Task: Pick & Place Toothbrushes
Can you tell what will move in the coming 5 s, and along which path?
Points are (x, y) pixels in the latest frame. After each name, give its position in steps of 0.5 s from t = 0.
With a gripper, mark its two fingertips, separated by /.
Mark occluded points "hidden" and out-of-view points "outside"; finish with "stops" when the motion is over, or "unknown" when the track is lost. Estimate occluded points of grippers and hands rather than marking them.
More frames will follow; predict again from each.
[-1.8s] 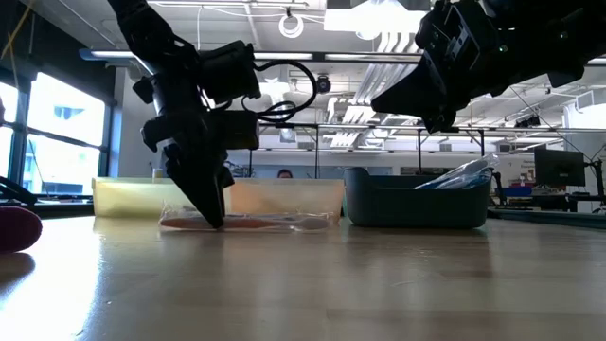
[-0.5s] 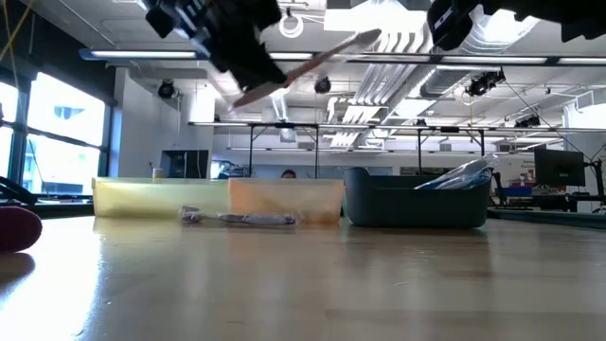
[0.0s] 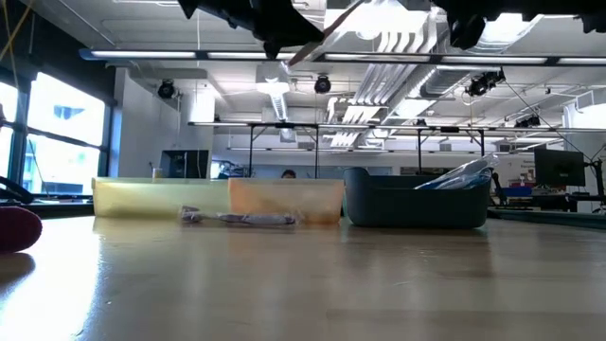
orange wrapped toothbrush: (329, 31) (335, 27) (333, 22) (333, 18) (337, 21) (348, 32) (348, 34) (348, 35) (349, 39) (350, 43) (350, 45)
robot's left gripper: (321, 41)/(321, 40) (330, 37)/(330, 36) (333, 26)/(333, 25) (333, 24)/(333, 23) (335, 26)/(335, 25) (351, 36)/(351, 35) (351, 37)/(351, 36) (351, 35)/(351, 34) (352, 39)/(352, 38) (353, 46)/(353, 45) (353, 46)/(353, 45)
robot's right gripper: outside (410, 13)/(410, 14) (410, 15)/(410, 15) (388, 17)/(390, 27) (369, 8)/(371, 23) (368, 2)/(368, 19) (366, 18)/(366, 33) outside/(385, 17) (375, 5)/(373, 22) outside/(370, 17) (371, 5)/(370, 12)

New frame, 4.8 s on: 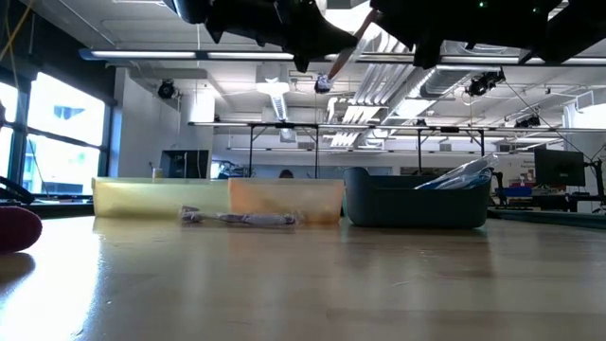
orange wrapped toothbrush: (350, 45) (350, 45) (350, 45) (349, 46) (350, 48) (354, 60) (361, 80) (370, 94) (391, 113) (406, 140) (418, 146)
robot's left gripper: (353, 46)/(353, 45) (353, 47)/(353, 46) (353, 48)/(353, 44) (351, 55)/(353, 45) (351, 56)/(353, 45) (341, 78)/(342, 69) (308, 68)/(307, 59) (261, 71)/(257, 63) (254, 78)/(257, 77) (249, 96)/(253, 95) (221, 127)/(231, 126)
robot's right gripper: (371, 3)/(370, 15) (371, 9)/(370, 10) (371, 9)/(370, 10) (371, 9)/(370, 10) (370, 10)/(370, 11) (369, 24)/(369, 25) (371, 53)/(371, 54) (368, 74)/(368, 75) (387, 99)/(388, 99) (398, 129)/(398, 129) (409, 133)/(410, 133)

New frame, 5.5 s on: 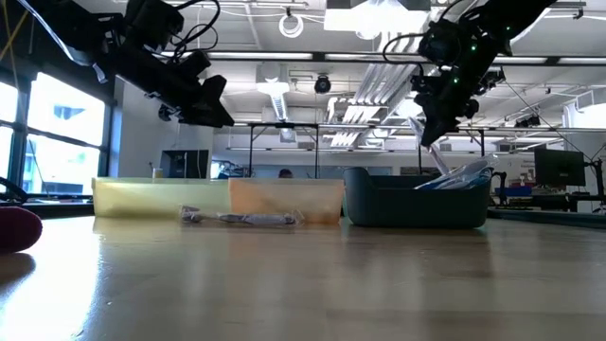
orange wrapped toothbrush: (434, 154) (425, 174) hidden hidden hidden hidden hidden hidden hidden hidden hidden
robot's left gripper: (223, 124)/(233, 123) (223, 124)/(233, 123) (223, 124)/(233, 123) (223, 125)/(232, 124) (222, 126)/(233, 123) (229, 129)/(240, 119) (232, 129)/(243, 116) (233, 129)/(243, 116) (233, 129)/(243, 116) (233, 129)/(243, 115) (236, 121)/(246, 108)
robot's right gripper: (425, 144)/(425, 144) (421, 144)/(427, 144) (392, 123)/(396, 126) (367, 87)/(367, 88) (345, 60)/(346, 60) (346, 55)/(346, 56) (353, 58)/(353, 58) stops

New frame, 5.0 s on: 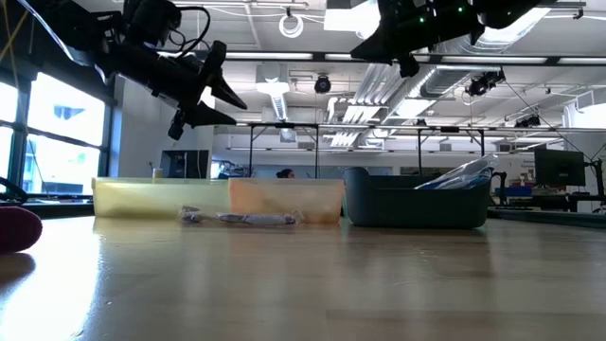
robot's left gripper: (236, 121)/(246, 108) (239, 119)/(248, 105) (249, 93)/(256, 83) (248, 79)/(253, 72) (249, 78)/(253, 70) (263, 81)/(266, 73) (278, 99)/(280, 94) (270, 134)/(270, 131) (269, 172)/(260, 173) (263, 205)/(253, 208) (257, 224)/(247, 227)
robot's right gripper: (352, 54)/(352, 54) (372, 20)/(372, 20) (373, 32)/(373, 32) (374, 37)/(374, 38) (374, 38)/(374, 38) (374, 38)/(374, 38) (375, 47)/(375, 47) (378, 57)/(378, 57) (378, 56)/(378, 57) (378, 58)/(378, 58) (373, 72)/(373, 72)

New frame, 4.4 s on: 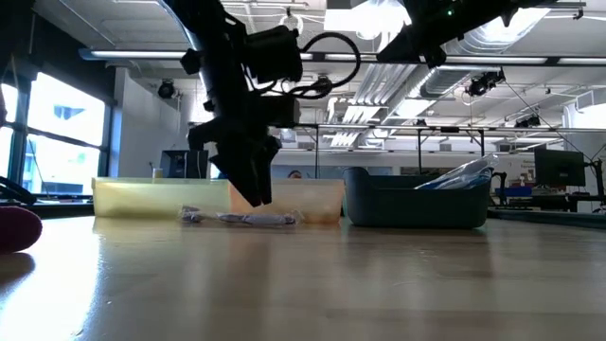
purple wrapped toothbrush: (242, 219) (241, 219) (241, 220) (234, 220) (230, 211) (237, 181) (242, 126) (229, 116) (205, 129) (176, 163) (172, 191)
robot's left gripper: (265, 200)/(255, 203) (257, 223)/(247, 227) (255, 225)/(246, 227) (253, 226)/(252, 226) (251, 225)/(251, 225) (269, 182)/(268, 182) (267, 126)/(267, 126) (254, 120)/(254, 119) (233, 130)/(233, 129) (205, 169)/(206, 169) (201, 189)/(202, 189)
robot's right gripper: (378, 58)/(378, 58) (374, 68)/(374, 68) (372, 73)/(372, 73) (372, 73)/(372, 73) (372, 73)/(372, 73) (372, 73)/(372, 73) (372, 73)/(372, 73) (372, 72)/(372, 73) (375, 75)/(375, 75) stops

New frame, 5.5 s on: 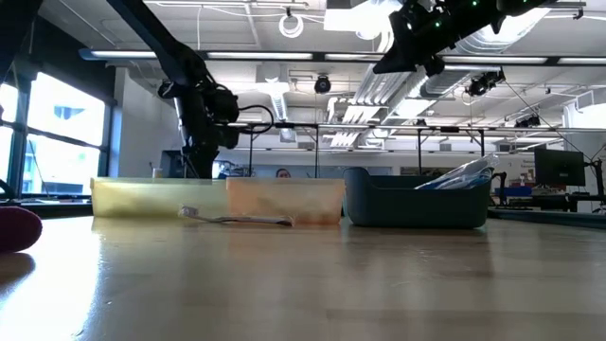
robot's left gripper: (206, 189)/(207, 188) (202, 190)/(206, 188) (208, 189)/(216, 183) (221, 158)/(223, 150) (201, 125)/(197, 121) (205, 120)/(197, 120) (211, 123)/(201, 123) (224, 121)/(216, 120) (214, 143)/(204, 140) (210, 175)/(200, 176) (203, 195)/(193, 199)

